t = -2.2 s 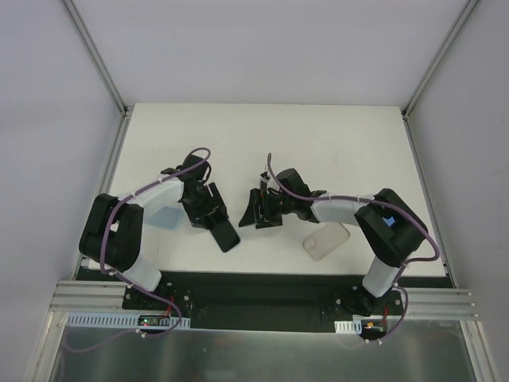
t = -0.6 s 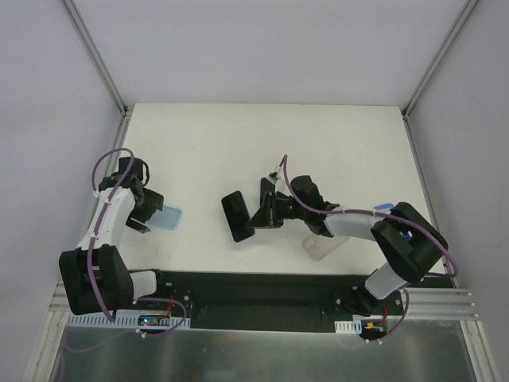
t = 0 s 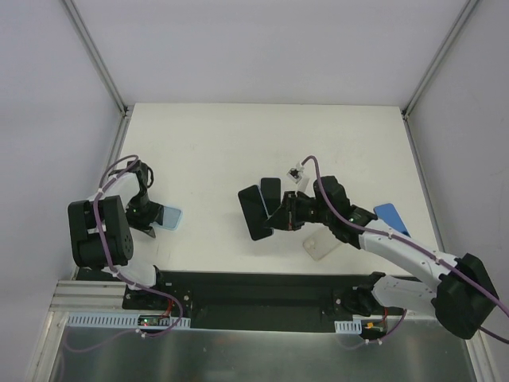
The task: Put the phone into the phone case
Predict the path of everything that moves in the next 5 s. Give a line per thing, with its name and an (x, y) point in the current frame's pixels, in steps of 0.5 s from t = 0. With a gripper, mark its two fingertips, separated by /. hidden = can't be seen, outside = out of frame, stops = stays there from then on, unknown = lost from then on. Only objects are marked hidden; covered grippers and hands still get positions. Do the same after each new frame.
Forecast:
black phone: (255, 213) (262, 210) (267, 207) (259, 205) (239, 203) (227, 216) (227, 219) (226, 220) (225, 221) (226, 221) (229, 224)
light blue phone case: (160, 216) (161, 216) (195, 220) (213, 223) (222, 225) (224, 225) (224, 225) (226, 224) stops
robot's left gripper: (152, 236)/(159, 225) (160, 227)/(161, 226) (189, 226)/(190, 226) (203, 235)/(218, 232) (198, 218)/(199, 217) (203, 222)/(204, 222) (209, 220)/(210, 220) (211, 220)/(212, 220) stops
robot's right gripper: (264, 224)/(265, 224) (270, 222)/(271, 222) (275, 219)/(276, 219) (274, 219)/(275, 219) (250, 211)/(251, 211) (235, 224)/(236, 224) (234, 226)/(235, 226) (232, 228)/(233, 228) (232, 229)/(233, 229) (231, 231)/(232, 231) (234, 236)/(237, 237)

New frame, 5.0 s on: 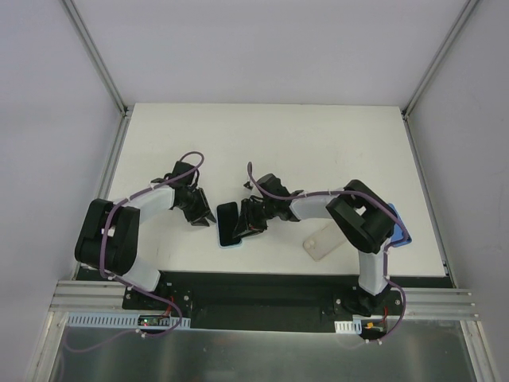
black phone: (229, 224) (234, 226) (235, 227) (235, 227) (235, 227) (236, 228) (244, 233) (247, 233) (247, 233) (253, 222) (257, 209)
light blue phone case: (229, 226) (234, 228) (235, 228) (235, 228) (235, 228) (236, 230) (244, 234) (247, 235) (247, 234) (253, 223) (257, 209)
robot's left gripper: (210, 224)/(215, 221) (211, 223)/(221, 219) (217, 224)/(227, 219) (222, 224)/(228, 221) (224, 224)/(227, 222) (226, 224)/(228, 223) (234, 227)/(234, 227) (236, 227)/(236, 227) (235, 229)/(235, 229) (231, 224)/(240, 219) (239, 216)/(245, 213)
robot's right gripper: (234, 236)/(237, 237) (236, 234)/(246, 236) (242, 234)/(255, 235) (235, 230)/(250, 230) (232, 227)/(246, 229) (232, 226)/(244, 230) (231, 226)/(241, 229) (239, 227)/(246, 231) (245, 227)/(248, 229) (250, 218)/(252, 219) (255, 203)/(257, 204)

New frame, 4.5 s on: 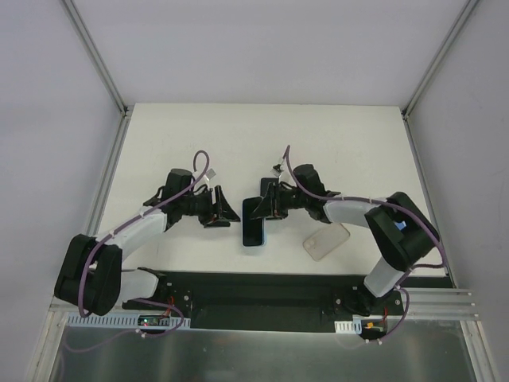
black phone: (253, 221) (257, 208) (255, 214) (256, 213) (257, 213) (257, 214) (258, 216) (261, 219) (264, 227) (266, 231) (266, 232)
light blue phone case: (253, 222) (257, 209) (255, 215) (256, 214) (257, 213) (257, 214) (258, 216) (261, 219) (264, 227) (266, 231) (266, 232)
robot's left gripper: (231, 223)/(240, 218) (240, 216)/(246, 213) (253, 218)/(254, 218) (254, 219)/(254, 219) (254, 216)/(254, 216) (254, 216)/(255, 216) (255, 218)/(255, 218) (258, 226)/(258, 226) (260, 225)/(260, 225) (262, 236)/(262, 236) (263, 236)/(263, 236)
robot's right gripper: (251, 216)/(253, 217) (255, 203)/(257, 204) (252, 209)/(254, 210) (259, 220)/(264, 219) (263, 231)/(266, 230) (263, 230)/(263, 230) (262, 229)/(265, 229) (265, 211)/(267, 211) (267, 208)/(269, 208) (267, 201)/(269, 201) (269, 209)/(271, 209)

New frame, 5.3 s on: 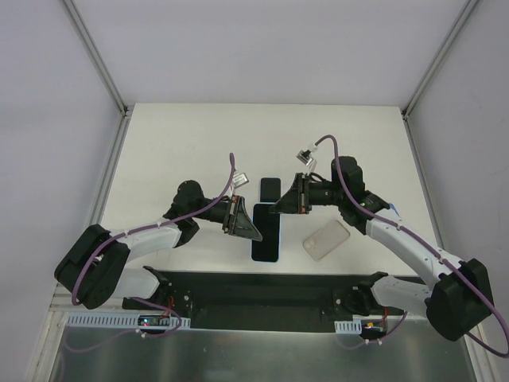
black phone: (266, 232) (268, 221) (269, 217) (257, 209) (246, 201) (245, 197) (241, 197) (237, 197) stops
light blue phone case: (266, 232) (268, 221) (269, 217) (257, 209) (246, 202) (245, 197) (241, 198) (237, 198) stops
robot's left gripper: (263, 236)/(263, 236) (265, 225)/(265, 225) (267, 221)/(267, 221) (267, 215)/(267, 215) (240, 204)/(241, 203) (241, 199)/(243, 198) (235, 200)/(237, 199) (216, 196)/(225, 194) (234, 170)/(235, 170) (244, 180)/(244, 180) (246, 181)/(247, 181)
robot's right gripper: (270, 210)/(271, 210) (278, 241)/(283, 238) (278, 240)/(278, 239) (277, 231)/(282, 231) (292, 227)/(310, 226) (301, 234)/(321, 231) (303, 235)/(323, 231) (302, 235)/(323, 231) (300, 233)/(322, 230) stops

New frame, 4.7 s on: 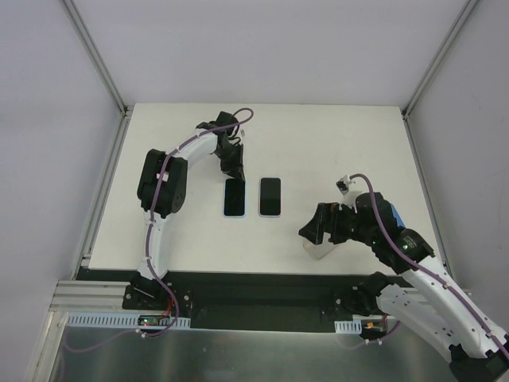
clear beige phone case: (326, 240) (326, 240) (326, 240) (326, 240) (326, 240) (326, 240) (325, 239) (322, 239) (308, 225) (315, 223) (315, 223)
robot's left gripper: (244, 180)/(245, 180) (247, 177)/(247, 177) (232, 160)/(250, 160) (220, 193)/(243, 195) (210, 192)/(234, 195) (195, 182)/(222, 185) (190, 181)/(218, 184) (181, 178)/(210, 179) stops
robot's right gripper: (300, 231)/(322, 228) (300, 230)/(322, 227) (333, 209)/(361, 220) (355, 200)/(379, 214) (336, 196)/(361, 194) (317, 226)/(325, 205) (314, 237)/(317, 217) (314, 233)/(314, 231) (310, 211)/(310, 211) (320, 214)/(331, 213) (367, 195)/(395, 201)

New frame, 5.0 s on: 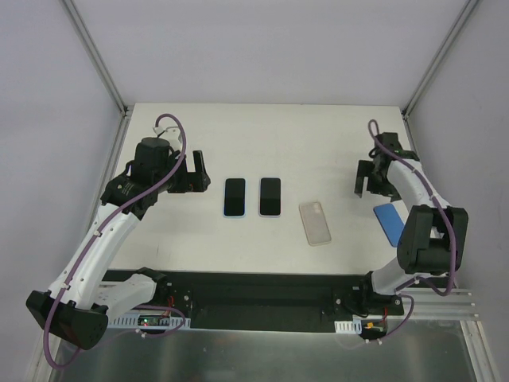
blue phone: (392, 224) (392, 224) (392, 224) (390, 225) (384, 227) (379, 229) (379, 229) (379, 227) (377, 219) (362, 206) (358, 202)
robot's left gripper: (180, 179)/(209, 180) (180, 180)/(209, 180) (180, 180)/(209, 180) (179, 180)/(209, 180) (179, 180)/(209, 180) (181, 180)/(210, 180) (182, 180)/(210, 180) (181, 179)/(210, 180) (181, 179)/(210, 180) (181, 179)/(210, 180) (196, 184)/(223, 184)
robot's right gripper: (363, 196)/(391, 200) (386, 198)/(411, 214) (389, 200)/(410, 216) (373, 196)/(394, 211) (342, 203)/(365, 212) (367, 203)/(386, 225) (373, 215)/(384, 238) (370, 215)/(377, 237) (368, 213)/(377, 229) (347, 203)/(363, 213) (342, 202)/(358, 210)

